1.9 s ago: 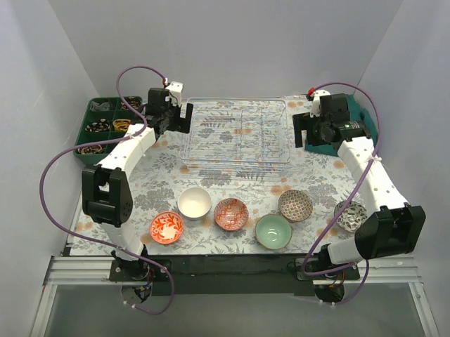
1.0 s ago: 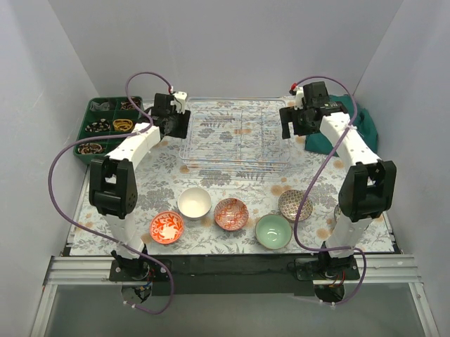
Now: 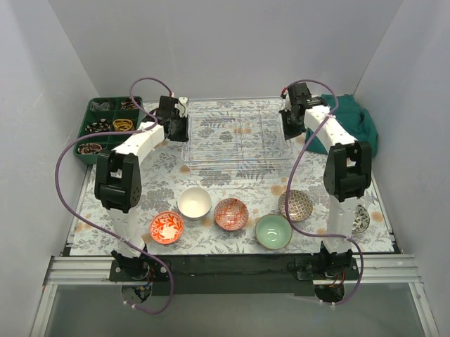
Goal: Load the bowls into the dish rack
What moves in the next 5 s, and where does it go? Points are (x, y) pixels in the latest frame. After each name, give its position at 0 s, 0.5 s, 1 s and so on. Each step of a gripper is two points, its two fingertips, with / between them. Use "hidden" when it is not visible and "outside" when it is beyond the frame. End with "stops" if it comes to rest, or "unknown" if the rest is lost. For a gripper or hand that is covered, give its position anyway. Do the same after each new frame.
white wire dish rack: (237, 134) (240, 132) (241, 131) (241, 131) (241, 131) (241, 128) (243, 128) (246, 128) (252, 128) stops
robot's left gripper: (185, 140)/(188, 140) (190, 143)/(204, 146) (168, 136)/(190, 140) (131, 154)/(156, 149) (109, 165)/(133, 154) (112, 167)/(136, 157) (118, 159)/(142, 152) (128, 158)/(151, 154) (131, 158)/(153, 153) (134, 162)/(155, 157) (135, 163)/(157, 158)
robot's right gripper: (287, 138)/(287, 138) (283, 115)/(294, 112) (249, 125)/(260, 120) (204, 148)/(214, 142) (192, 154)/(201, 148) (198, 154)/(199, 154) (224, 161)/(224, 161) (243, 166)/(243, 166) (253, 166)/(253, 166) (260, 167)/(260, 167) (265, 177)/(265, 177)

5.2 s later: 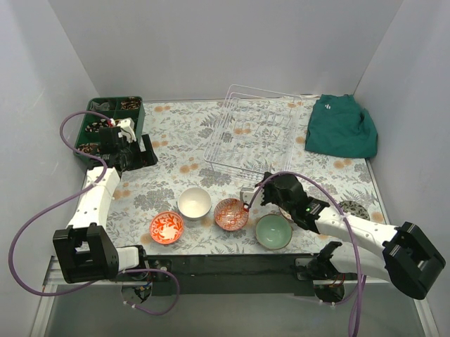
white wire dish rack: (253, 133) (247, 137) (237, 135) (232, 129) stops
robot's left gripper: (136, 164)/(157, 159) (136, 168)/(158, 163) (137, 167)/(158, 163) (137, 165)/(158, 160) (137, 165)/(158, 160) (135, 159)/(157, 155) (123, 157)/(149, 155) (111, 161)/(137, 156) (103, 148)/(130, 141) (106, 148)/(132, 141) (102, 142)/(129, 135)
robot's right gripper: (265, 176)/(265, 176) (264, 181)/(264, 181) (264, 168)/(264, 168) (262, 161)/(262, 161) (253, 160)/(253, 160) (253, 164)/(255, 154) (234, 167)/(238, 146) (211, 204)/(208, 189) (201, 220)/(197, 208) (198, 219)/(195, 208) (189, 233)/(183, 221)

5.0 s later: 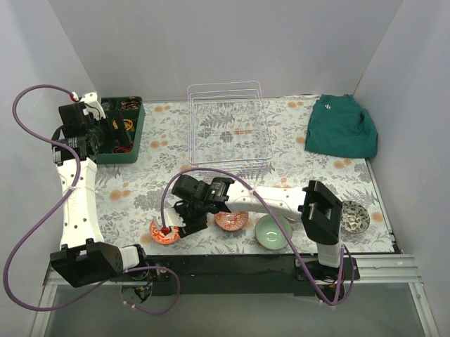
orange and white floral bowl: (167, 227) (167, 227) (165, 227) (147, 202) (187, 127) (223, 127) (211, 132) (210, 138) (212, 138) (217, 140) (226, 145)
robot's left gripper: (103, 143)/(129, 136) (98, 138)/(126, 131) (95, 139)/(124, 132) (75, 103)/(108, 96) (114, 82)/(137, 82) (168, 115)/(187, 115) (186, 123)/(202, 124) (190, 130)/(206, 131) (189, 133)/(206, 134) (189, 131)/(206, 131) (186, 127)/(204, 128)
robot's right gripper: (190, 231)/(184, 220) (182, 241)/(175, 233) (172, 240)/(172, 240) (145, 215)/(145, 215) (188, 134)/(188, 134) (222, 124)/(222, 124) (213, 128)/(213, 128) (212, 131)/(212, 131) (215, 131)/(215, 132) (227, 124)/(229, 125) (236, 125)/(238, 124)

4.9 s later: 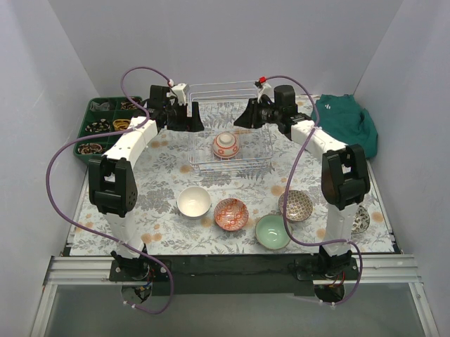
blue zigzag bowl with red patterned inside: (231, 214) (231, 214) (231, 214) (231, 214) (230, 213) (229, 212) (229, 210) (229, 210) (228, 198) (226, 163) (226, 126)
robot's left gripper: (186, 127)/(204, 128) (175, 122)/(196, 124) (150, 126)/(173, 128) (142, 143)/(166, 146) (137, 149)/(162, 151) (131, 152)/(156, 151) (129, 154)/(154, 151) (130, 154)/(155, 152) (131, 154)/(156, 152) (143, 129)/(165, 128) (176, 121)/(194, 125)
robot's right gripper: (234, 123)/(237, 122) (239, 132)/(241, 130) (237, 193)/(236, 185) (235, 223)/(232, 216) (237, 230)/(234, 223) (236, 232)/(233, 225) (234, 228)/(231, 221) (233, 226)/(231, 222) (232, 220)/(232, 220) (223, 174)/(223, 174) (226, 119)/(226, 119)

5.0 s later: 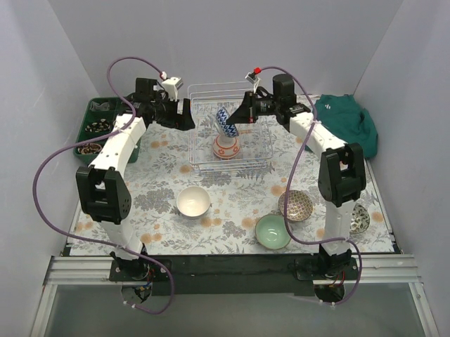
orange and white floral bowl: (226, 145) (226, 145) (231, 144) (234, 144) (237, 143) (242, 142) (244, 142) (251, 142) stops
blue zigzag bowl with red patterned inside: (226, 123) (216, 126) (215, 133) (214, 133) (217, 133) (222, 133) (230, 132) (238, 138) (240, 137) (246, 138) (252, 141)
robot's left gripper: (177, 122)/(194, 126) (197, 122)/(199, 123) (202, 130)/(203, 130) (203, 138)/(204, 139) (208, 143)/(209, 143) (212, 142)/(213, 143) (219, 138)/(220, 139) (222, 136)/(223, 137) (227, 131)/(228, 132) (239, 128)/(240, 128) (246, 128)/(247, 129)
robot's right gripper: (226, 121)/(226, 121) (219, 122)/(219, 122) (218, 129)/(218, 129) (217, 128)/(217, 128) (217, 129)/(217, 129) (220, 131)/(221, 132) (234, 127)/(235, 129) (242, 129)/(244, 130) (261, 117)/(263, 118) (271, 124)/(273, 126) (280, 123)/(282, 125)

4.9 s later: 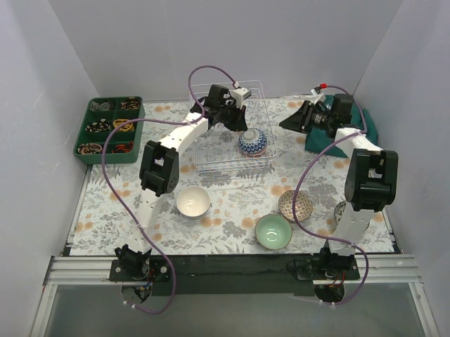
pink bowl with black floral inside: (352, 216) (352, 216) (352, 216) (352, 216) (352, 216) (354, 211) (351, 187) (305, 131) (245, 120) (215, 134) (215, 140)
robot's left gripper: (247, 129)/(248, 130) (226, 119)/(239, 127) (207, 119)/(226, 129) (202, 125)/(220, 136) (203, 119)/(221, 130) (204, 115)/(222, 127) (205, 116)/(222, 127) (184, 109)/(204, 116) (183, 107)/(202, 113) (190, 112)/(192, 113) (200, 131)/(201, 131)
robot's right gripper: (279, 123)/(282, 125) (284, 132)/(288, 132) (309, 177)/(315, 170) (324, 204)/(333, 200) (329, 212)/(339, 210) (334, 216)/(338, 216) (341, 199)/(341, 199) (301, 127)/(301, 127) (247, 120)/(247, 120) (220, 134)/(220, 134) (219, 138)/(219, 138)

